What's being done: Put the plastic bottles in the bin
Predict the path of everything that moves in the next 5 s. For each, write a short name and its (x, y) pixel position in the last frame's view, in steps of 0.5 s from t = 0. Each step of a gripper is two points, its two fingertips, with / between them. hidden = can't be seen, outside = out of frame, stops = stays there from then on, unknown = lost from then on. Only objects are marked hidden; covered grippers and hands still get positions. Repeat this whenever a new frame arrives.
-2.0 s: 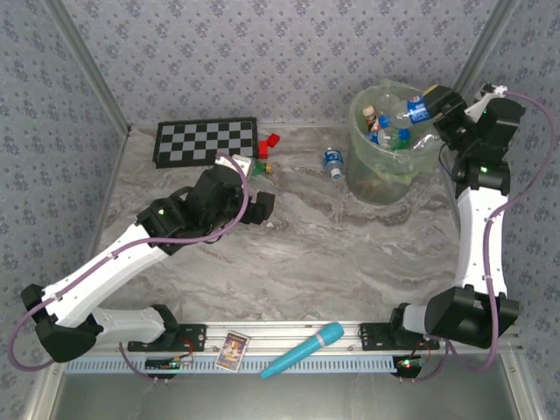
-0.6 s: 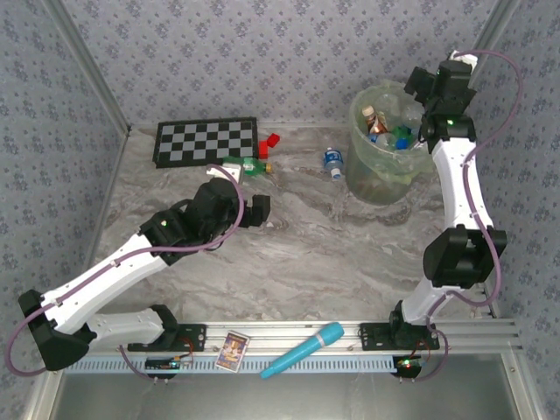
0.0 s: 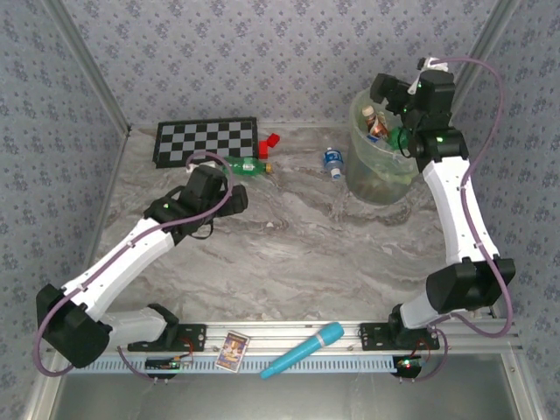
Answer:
clear bottle with blue label: (333, 158) (333, 158) hidden hidden hidden hidden hidden (310, 114) (343, 87) (367, 91) (374, 112)
robot's left gripper: (205, 201)/(238, 194) (201, 199)/(230, 186) (200, 200)/(229, 187) (195, 210)/(223, 197) (189, 214)/(218, 201) (186, 215)/(215, 202) (185, 213)/(215, 199) (196, 198)/(227, 186) (201, 173)/(233, 164) (216, 171)/(245, 169) (215, 173)/(244, 172)
robot's right gripper: (384, 80)/(417, 93) (305, 119)/(339, 115) (301, 165)/(326, 158) (320, 172)/(339, 169) (325, 172)/(342, 170) (325, 171)/(340, 169) (331, 171)/(339, 169) (312, 144)/(321, 143) (339, 104)/(349, 104) (379, 117)/(390, 117) (386, 136)/(395, 130)

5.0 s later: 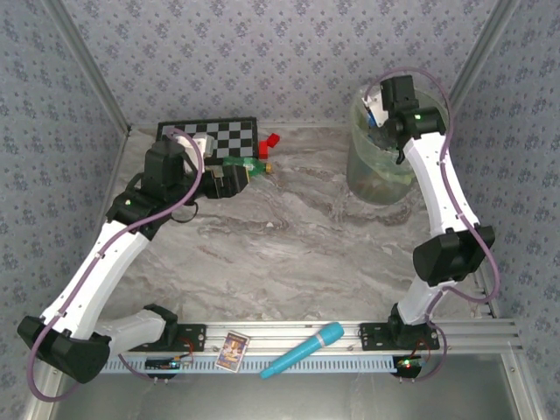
clear bottle with blue label: (374, 113) (383, 119) (385, 125) (387, 126) (388, 127) (388, 128) (388, 128) (388, 128) (388, 128) (388, 128) hidden
green plastic bottle: (246, 166) (246, 166) (246, 166) (246, 166) (246, 166) (246, 166) (246, 166) (241, 168) (233, 175) (229, 180) (263, 161)
robot's left gripper: (215, 173)/(244, 172) (218, 172)/(246, 170) (220, 172)/(248, 170) (216, 177)/(244, 172) (192, 185)/(219, 172) (177, 182)/(205, 166) (172, 179)/(201, 162) (167, 182)/(197, 165) (166, 185)/(196, 169) (163, 192)/(193, 175) (160, 197)/(190, 180)
robot's right gripper: (386, 136)/(395, 131) (395, 138)/(412, 126) (395, 128)/(430, 107) (347, 125)/(384, 112) (279, 157)/(306, 140) (248, 172)/(268, 152) (248, 177)/(266, 158) (249, 179)/(263, 163) (245, 189)/(257, 176) (248, 191)/(253, 185) (248, 188)/(253, 183)

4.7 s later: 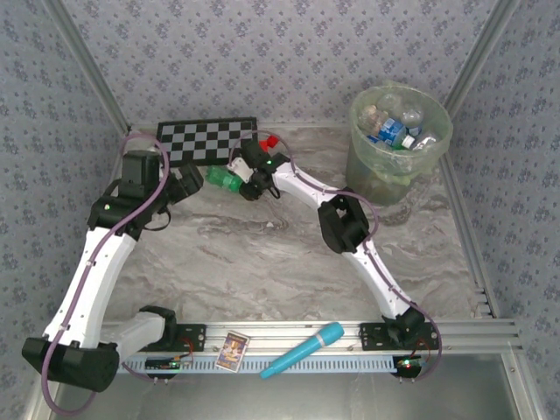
green plastic bottle: (228, 181) (280, 151) (332, 120) (383, 89) (415, 109) (416, 123) hidden (408, 134) stops
robot's left gripper: (162, 193)/(192, 176) (160, 196)/(190, 180) (161, 191)/(192, 176) (185, 185)/(215, 177) (197, 180)/(227, 176) (195, 179)/(226, 175) stops
robot's right gripper: (248, 193)/(252, 188) (249, 179)/(255, 175) (282, 143)/(291, 141) (368, 122)/(376, 128) (394, 136)/(397, 145) (393, 135)/(395, 145) (392, 130)/(393, 142) (394, 119)/(396, 136) (419, 104)/(422, 116) (413, 114)/(417, 125) (421, 108)/(425, 120)

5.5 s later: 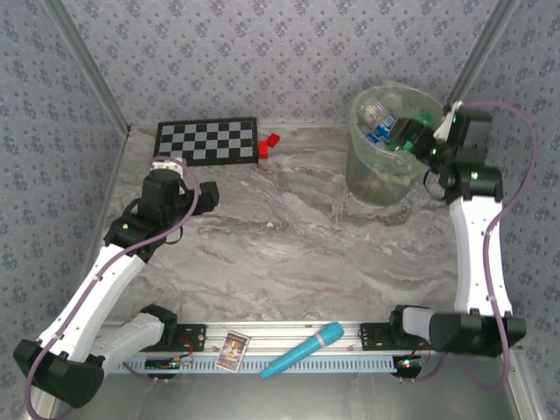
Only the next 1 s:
robot's left gripper: (174, 192)/(208, 186) (146, 220)/(180, 211) (146, 227)/(177, 219)
robot's right gripper: (399, 128)/(428, 145) (382, 208)/(415, 211) (377, 218)/(408, 220)

